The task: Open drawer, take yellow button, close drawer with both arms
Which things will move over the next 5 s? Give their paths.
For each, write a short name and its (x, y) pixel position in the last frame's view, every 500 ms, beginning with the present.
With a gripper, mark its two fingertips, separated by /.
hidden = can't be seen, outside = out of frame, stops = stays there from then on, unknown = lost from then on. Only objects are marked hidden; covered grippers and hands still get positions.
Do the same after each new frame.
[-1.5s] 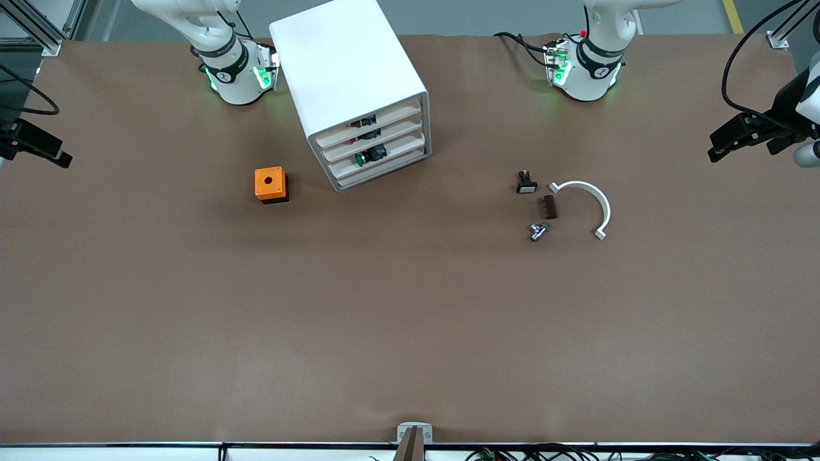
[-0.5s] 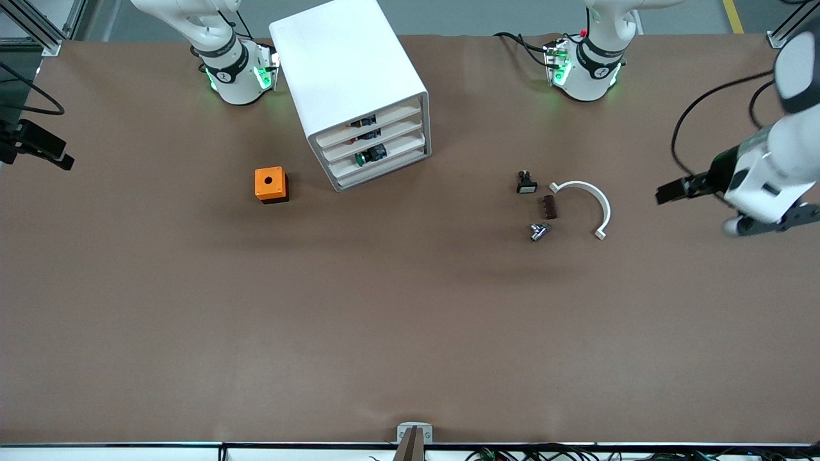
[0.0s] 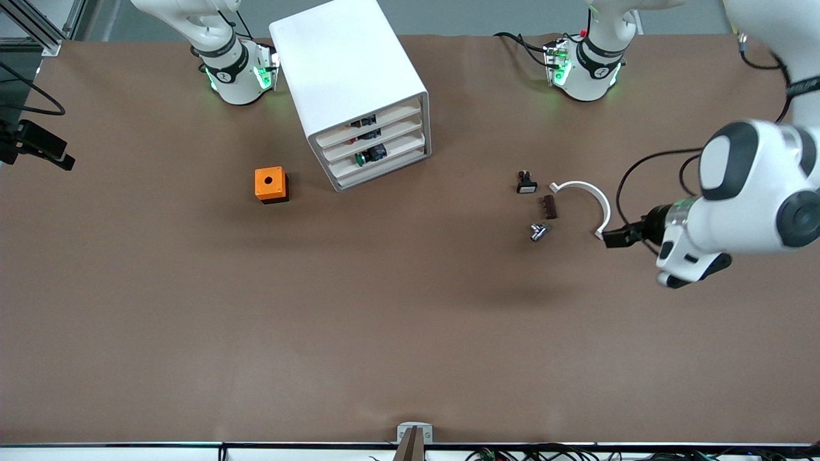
white cabinet drawer: (354, 83) (354, 83) (354, 83) (354, 83) (354, 83) (354, 83) (354, 83) (354, 83) (360, 100) (376, 139) (382, 154)
yellow push button with dark body: (361, 119) (361, 119) (361, 119) (361, 119) (361, 119) (361, 119) (361, 119) (361, 119) (366, 130) (382, 168) (387, 184)
robot's left gripper: (604, 237)/(640, 222) (553, 256)/(586, 237) (499, 249)/(527, 224) (450, 223)/(466, 190) (423, 200)/(426, 165) (404, 171)/(397, 145) (395, 147)/(388, 127) (388, 128)/(383, 114) (388, 127)/(387, 123) (412, 179)/(411, 174) (434, 218)/(431, 196)
robot's right gripper: (18, 160)/(71, 165) (18, 160)/(71, 166) (21, 161)/(74, 167) (21, 165)/(74, 171) (22, 168)/(74, 173) (25, 168)/(77, 173) (26, 168)/(78, 173) (30, 164)/(82, 170) (43, 167)/(92, 174) (129, 175)/(168, 194) (226, 180)/(256, 209)

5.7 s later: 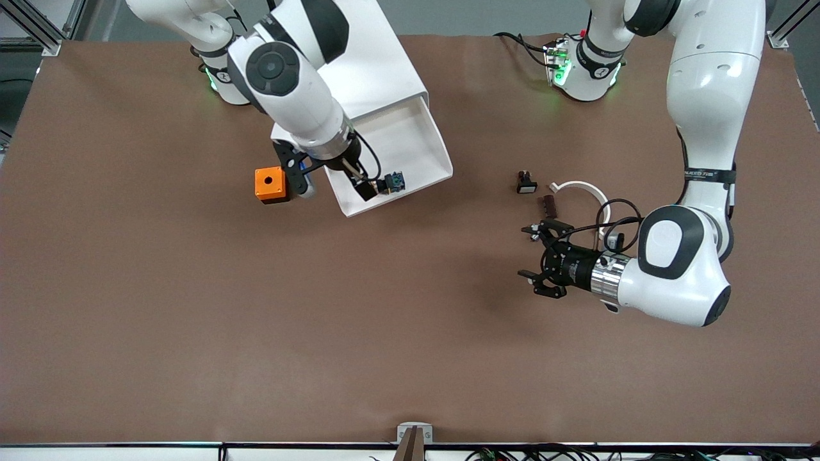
white cabinet drawer: (382, 154) (382, 154) (382, 154) (382, 154) (382, 154) (382, 154) (382, 154) (379, 147) (368, 121) (357, 92) (354, 83)
yellow push button with dark body: (387, 184) (387, 184) (387, 184) (387, 184) (366, 191) (304, 218) (225, 255) (186, 279) (181, 292) stops
robot's left gripper: (519, 270)/(522, 230) (539, 276)/(549, 237) (510, 284)/(529, 250) (494, 278)/(520, 251) (473, 266)/(502, 242) (446, 254)/(478, 233) (416, 230)/(451, 218) (397, 219)/(431, 206) (373, 186)/(407, 176) (366, 160)/(400, 150) (364, 150)/(397, 140)
robot's right gripper: (354, 159)/(372, 193) (377, 156)/(393, 187) (382, 163)/(396, 192) (388, 173)/(395, 187) (382, 179)/(390, 192) (310, 203)/(323, 214) (218, 242)/(235, 248) (177, 272)/(193, 274) (174, 283)/(189, 283) (179, 285)/(193, 285) (176, 285)/(197, 284)

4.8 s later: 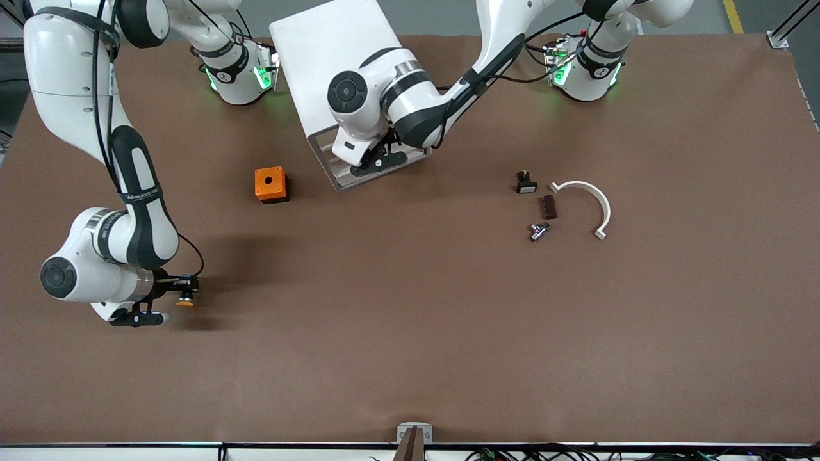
robot's left gripper: (364, 151)/(397, 141) (365, 150)/(398, 141) (413, 212)/(447, 196) (503, 257)/(545, 242) (636, 259)/(688, 248) (662, 227)/(717, 218) (696, 172)/(753, 167) (695, 146)/(752, 143) (697, 146)/(753, 142) (716, 146)/(773, 143) (722, 147)/(779, 143)
robot's right gripper: (180, 285)/(194, 284) (169, 285)/(200, 284) (166, 284)/(199, 283) (133, 274)/(170, 270) (102, 245)/(144, 243) (71, 201)/(121, 203) (53, 179)/(103, 184) (55, 180)/(105, 185) (53, 180)/(104, 186) (50, 179)/(101, 185) (44, 179)/(97, 185)

